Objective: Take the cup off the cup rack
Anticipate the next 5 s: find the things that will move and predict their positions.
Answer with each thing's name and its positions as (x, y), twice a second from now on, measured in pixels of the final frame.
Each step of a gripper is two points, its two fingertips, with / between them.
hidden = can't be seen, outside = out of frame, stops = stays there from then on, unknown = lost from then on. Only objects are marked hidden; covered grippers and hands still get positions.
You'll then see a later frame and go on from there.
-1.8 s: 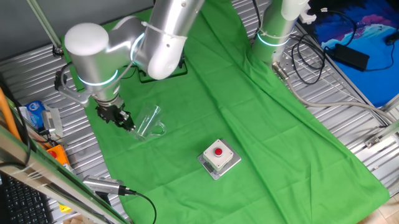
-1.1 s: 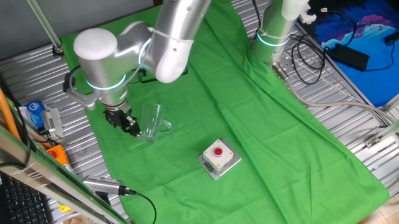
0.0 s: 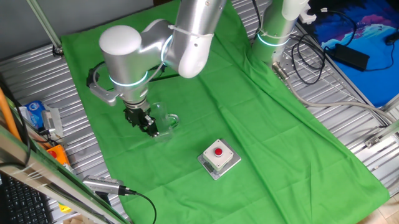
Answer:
gripper: (151, 137)/(135, 126) (153, 136)/(137, 125) (144, 130)/(132, 122) (135, 118)/(123, 111) (136, 109)/(122, 100) (141, 107)/(129, 99) (148, 106)/(139, 100) (150, 110)/(144, 105) stops

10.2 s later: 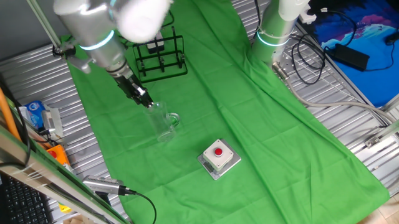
clear glass mug: (163, 121) (163, 121) (163, 121) (163, 121) (163, 121) (163, 113) (161, 108) (153, 108) (145, 109) (138, 112) (135, 116)
gripper: (150, 109)/(140, 103) (150, 109)/(142, 105) (153, 110)/(146, 107) (156, 110)/(148, 108) (155, 112)/(150, 110) (152, 117)/(149, 114) (149, 116)/(148, 115) (144, 114)/(143, 113) (140, 114)/(139, 114) (137, 120)/(136, 119) (136, 124)/(135, 124)

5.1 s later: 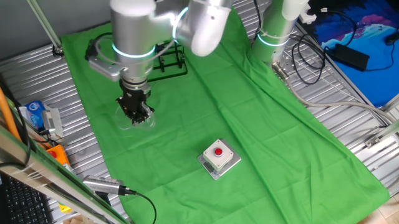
clear glass mug: (134, 117) (137, 116) (140, 115) (140, 114) (140, 114) (137, 113) (134, 112) (134, 116) (131, 119) (126, 122) (122, 124)
gripper: (136, 124)/(135, 124) (138, 124)/(137, 123) (142, 123)/(141, 123) (143, 123)/(142, 122) (144, 122)/(143, 122) (148, 123)/(140, 119) (151, 120)/(142, 115) (151, 116)/(142, 111) (149, 118)/(140, 114) (147, 120)/(137, 116) (141, 121)/(131, 117)

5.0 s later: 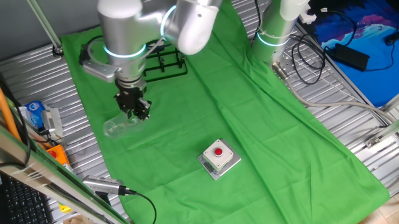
clear glass mug: (122, 124) (120, 125) (117, 126) (116, 126) (115, 126) (113, 126) (113, 124) (112, 123) stops
gripper: (140, 121)/(131, 117) (136, 122)/(126, 118) (130, 125)/(120, 121) (124, 127)/(113, 124) (124, 123)/(113, 121) (124, 120)/(112, 119) (120, 118)/(109, 117) (119, 118)/(107, 118) (120, 118)/(104, 119) stops

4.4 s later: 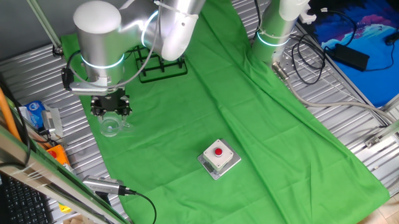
gripper: (121, 118)/(104, 118) (122, 118)/(104, 117) (122, 119)/(105, 117) (119, 118)/(102, 116) (112, 115)/(100, 113) (108, 111)/(96, 111) (120, 114)/(103, 111) (136, 122)/(124, 117) (143, 123)/(133, 118) stops

